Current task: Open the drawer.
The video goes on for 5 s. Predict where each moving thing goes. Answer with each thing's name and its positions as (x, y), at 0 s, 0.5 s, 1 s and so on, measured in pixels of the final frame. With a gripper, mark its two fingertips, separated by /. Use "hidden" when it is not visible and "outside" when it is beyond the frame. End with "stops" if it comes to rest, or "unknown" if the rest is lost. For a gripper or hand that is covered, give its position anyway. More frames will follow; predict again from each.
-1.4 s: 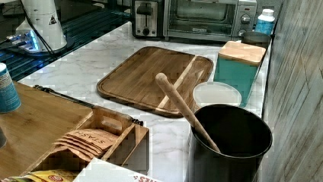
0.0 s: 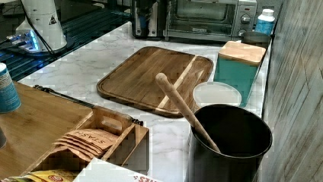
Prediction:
wooden drawer with black handle: (55, 137) (55, 137) (55, 137) (55, 137) (55, 137) (55, 137) (57, 134) (63, 129) (78, 114) (93, 99) (102, 90)
black robot gripper: (143, 30)/(162, 25) (118, 57)/(143, 49) (106, 73)/(134, 63) (96, 89)/(126, 78) (92, 104)/(123, 93) (89, 118)/(119, 109) (90, 120)/(120, 110) (94, 117)/(123, 106) (107, 101)/(133, 92) (120, 85)/(143, 78) (128, 75)/(149, 69)

